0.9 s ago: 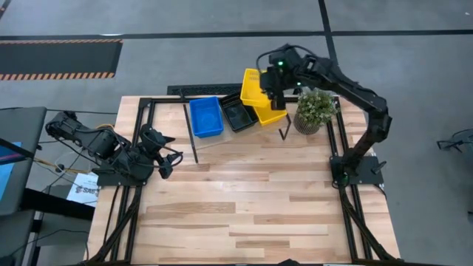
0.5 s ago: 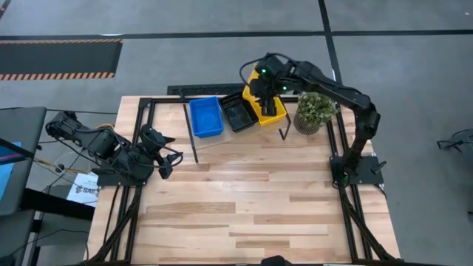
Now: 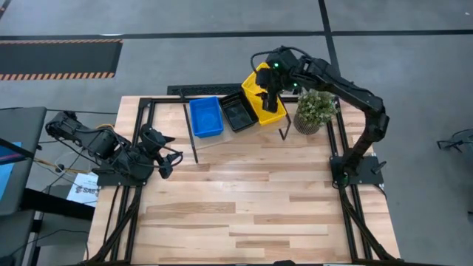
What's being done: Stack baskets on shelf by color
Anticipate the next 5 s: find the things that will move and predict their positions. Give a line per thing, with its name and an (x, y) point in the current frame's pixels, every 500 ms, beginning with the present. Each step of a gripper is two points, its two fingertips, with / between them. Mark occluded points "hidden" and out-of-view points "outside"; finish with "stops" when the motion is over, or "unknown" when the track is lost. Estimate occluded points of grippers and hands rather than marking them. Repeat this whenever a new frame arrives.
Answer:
yellow plastic basket: (261, 83) (261, 94) (262, 88) (263, 82) (268, 91) (265, 93) (265, 96) (265, 100) stops
robot's left gripper: (175, 140)/(182, 152) (175, 140)/(182, 152) (175, 141)/(182, 152) (175, 142)/(182, 154) (175, 141)/(182, 152) (175, 141)/(182, 152) (175, 140)/(182, 152) (175, 140)/(182, 152) (176, 137)/(183, 149) (165, 131)/(172, 142) (175, 159)/(173, 172)
robot's right gripper: (256, 96)/(258, 84) (250, 97)/(253, 86) (258, 96)/(258, 95) (265, 103)/(265, 102) (274, 111)/(273, 110) (271, 112)/(271, 111) (271, 111)/(270, 108) (272, 113)/(271, 109) (273, 110)/(272, 105) (283, 136)/(282, 132) (281, 150)/(280, 147)

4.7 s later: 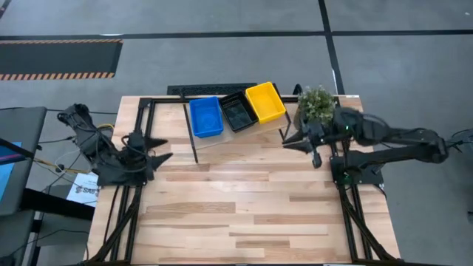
robot's left gripper: (168, 142)/(173, 153) (176, 164)/(172, 178) (172, 167)/(166, 180) (174, 189)/(165, 200) (169, 198)/(158, 208) (153, 211)/(137, 218) (161, 206)/(147, 216) (173, 189)/(165, 202) stops
robot's right gripper: (283, 145)/(282, 141) (280, 152)/(280, 149) (283, 155)/(282, 151) (285, 155)/(285, 152) (294, 139)/(294, 136) (308, 131)/(307, 129) (295, 139)/(296, 136) (295, 142)/(295, 139) (294, 144)/(294, 141) stops

